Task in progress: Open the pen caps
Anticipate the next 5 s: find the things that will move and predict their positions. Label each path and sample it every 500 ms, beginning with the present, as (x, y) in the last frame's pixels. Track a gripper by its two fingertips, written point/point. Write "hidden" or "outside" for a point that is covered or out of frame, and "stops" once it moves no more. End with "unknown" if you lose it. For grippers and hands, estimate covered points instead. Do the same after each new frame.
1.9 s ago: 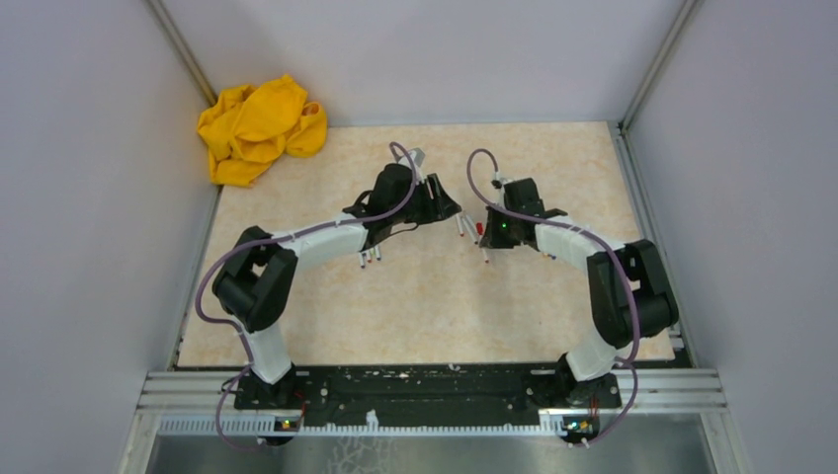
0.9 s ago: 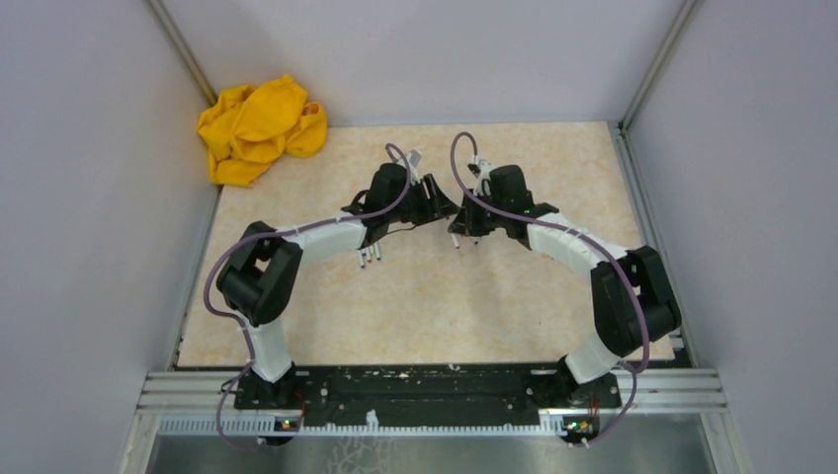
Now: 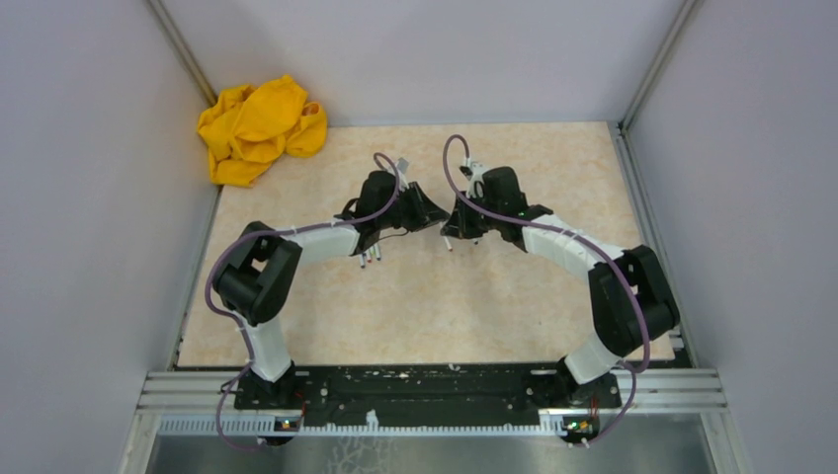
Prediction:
robot's left gripper: (444, 216)/(447, 214) (441, 219)/(444, 217) (439, 218)/(441, 216) (435, 215)/(438, 213) (397, 184)/(400, 182) (391, 204)/(396, 201) (389, 208)/(395, 205) (387, 203)/(394, 200) (388, 199)/(396, 195) (390, 192)/(398, 189) (399, 193)/(407, 190)
robot's right gripper: (443, 231)/(443, 231) (437, 234)/(440, 234) (432, 232)/(435, 232) (431, 232)/(431, 232) (443, 247)/(443, 246) (449, 231)/(450, 231) (452, 233)/(452, 232) (457, 228)/(459, 228) (458, 228)/(463, 227) (462, 207)/(470, 206) (522, 225)/(530, 226)

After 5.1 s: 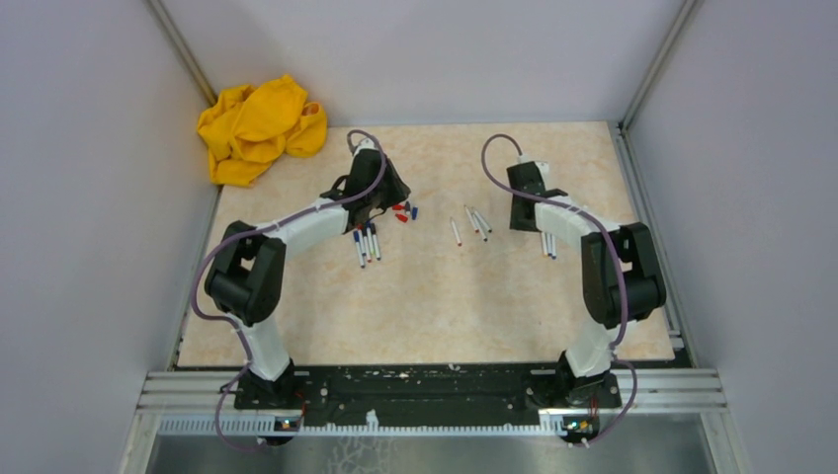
white marker with yellow tip: (543, 240) (543, 240) (543, 240) (537, 236) (503, 236) (473, 231) (447, 227) (443, 227) stops
yellow pen cap: hidden hidden hidden hidden (499, 220) (469, 216) (444, 212) hidden hidden hidden (428, 211)
robot's left gripper: (400, 193)/(408, 190) (403, 193)/(411, 190) (404, 193)/(412, 190) (405, 193)/(413, 190) (425, 198)/(432, 196) (439, 207)/(447, 203) (443, 209)/(451, 206) (442, 210)/(446, 208) (443, 212)/(445, 211) (443, 211)/(445, 210) (432, 211)/(434, 209)
robot's right gripper: (522, 226)/(531, 226) (535, 232)/(544, 233) (538, 235)/(546, 236) (539, 235)/(539, 235) (503, 233)/(503, 233) (458, 229)/(458, 229) (444, 219)/(444, 219) (441, 221)/(441, 221) (438, 224)/(442, 223) stops

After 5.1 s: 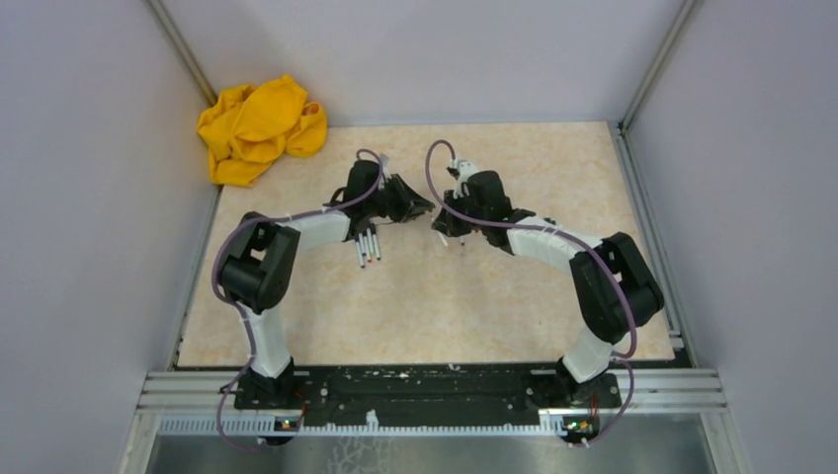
white marker with yellow tip: (439, 232) (456, 246) (467, 240) stops
yellow pen cap: (428, 211) hidden (403, 207) (404, 210) stops
robot's left gripper: (429, 206)/(430, 204) (403, 185)/(405, 182) (399, 201)/(402, 200) (397, 202)/(403, 199) (400, 202)/(407, 199) (404, 196)/(411, 192) (419, 193)/(426, 191) stops
robot's right gripper: (436, 225)/(436, 225) (453, 245)/(453, 245) (469, 229)/(470, 229) (471, 228)/(472, 228) (468, 232)/(473, 231) (470, 225)/(478, 223) (527, 222)/(536, 223) (539, 234)/(548, 235) (544, 235)/(553, 237) (543, 237)/(551, 239) (545, 237)/(545, 237)

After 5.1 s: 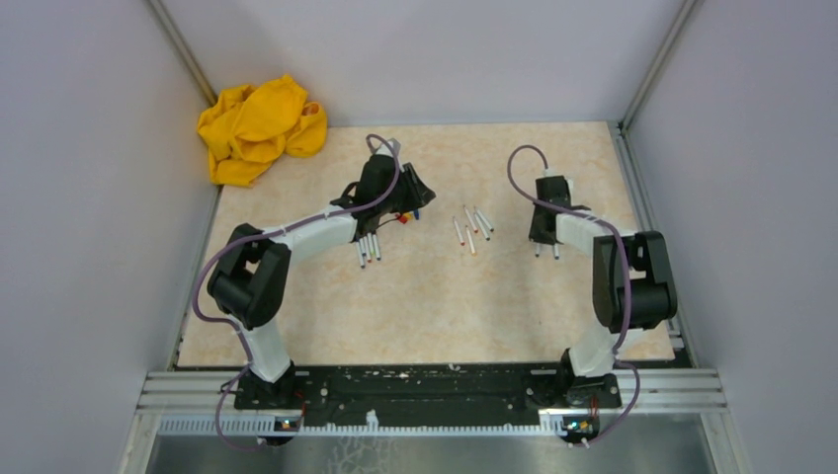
white marker with blue tip: (541, 240) (492, 230) (459, 226) (448, 228) (442, 228) (447, 230) (465, 233) (474, 235) (476, 241) stops
blue pen cap: hidden hidden (455, 209) (444, 211) (437, 210) (423, 205) (405, 202) (414, 222) stops
robot's left gripper: (425, 197)/(434, 194) (440, 200)/(451, 197) (444, 212)/(456, 208) (443, 209)/(453, 205) (443, 203)/(443, 203) (414, 185)/(415, 184) (402, 198)/(404, 196) (396, 211)/(403, 208) (395, 211)/(403, 207) (396, 206)/(407, 201) (403, 202)/(414, 197)
robot's right gripper: (540, 239)/(540, 239) (482, 232)/(482, 232) (452, 224)/(452, 224) (446, 223)/(446, 223) (442, 223)/(442, 223) (446, 245)/(446, 245) (463, 223)/(463, 223) (475, 231)/(475, 231) (477, 236)/(477, 236) (473, 238)/(482, 235) (524, 208)/(539, 210)

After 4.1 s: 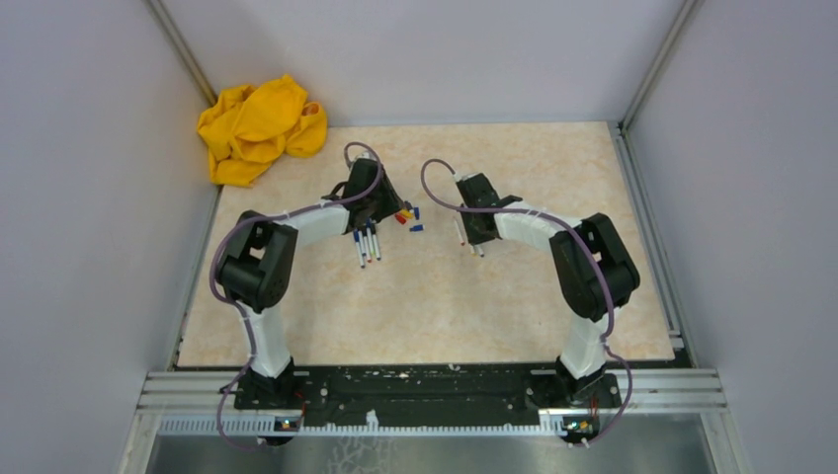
white marker with green tip: hidden hidden hidden (555, 241) (529, 238) (503, 236) (476, 233) (460, 229) (450, 226) (441, 224) (439, 226)
green pen cap: hidden hidden hidden hidden hidden hidden (470, 216) (456, 212) (445, 211) (436, 210) hidden
robot's left gripper: (395, 209)/(404, 205) (396, 206)/(408, 201) (406, 202)/(417, 198) (410, 203)/(421, 198) (411, 202)/(422, 197) (416, 201)/(427, 196) (433, 201)/(443, 196) (440, 208)/(449, 203) (440, 208)/(449, 203) (436, 209)/(441, 206) (436, 207)/(439, 205)
robot's right gripper: (476, 238)/(478, 238) (474, 234)/(485, 232) (535, 218)/(551, 220) (547, 242)/(563, 245) (551, 241)/(553, 242) (530, 242)/(531, 242) (476, 234)/(477, 234) (450, 224)/(451, 224) (439, 222)/(440, 222) stops

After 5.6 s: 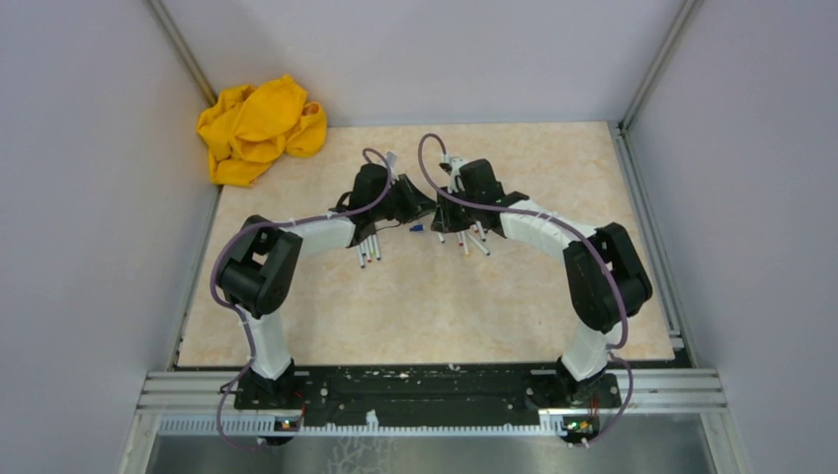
white marker with green tip: (437, 227) (435, 227) (433, 224) (431, 222) (442, 260) (459, 236) (470, 234) (472, 233) (474, 238) (478, 246) (478, 246)
green pen cap: (431, 212) (427, 213) (424, 211) (419, 205) (373, 157) hidden hidden (394, 208) stops
robot's left gripper: (437, 207)/(439, 206) (431, 205)/(433, 203) (426, 202)/(428, 200) (424, 201)/(426, 198) (377, 154)/(379, 152) (381, 194)/(384, 191) (391, 203)/(394, 201) (391, 210)/(396, 205) (393, 214)/(399, 209) (393, 218)/(399, 214) (388, 206)/(396, 200)
robot's right gripper: (432, 227)/(436, 226) (431, 227)/(431, 227) (429, 223)/(429, 222) (427, 221)/(427, 221) (433, 261)/(433, 261) (453, 233)/(454, 233) (467, 232)/(467, 232) (469, 232)/(469, 232) (469, 235)/(474, 234) (468, 235)/(475, 233) (463, 226)/(473, 223)

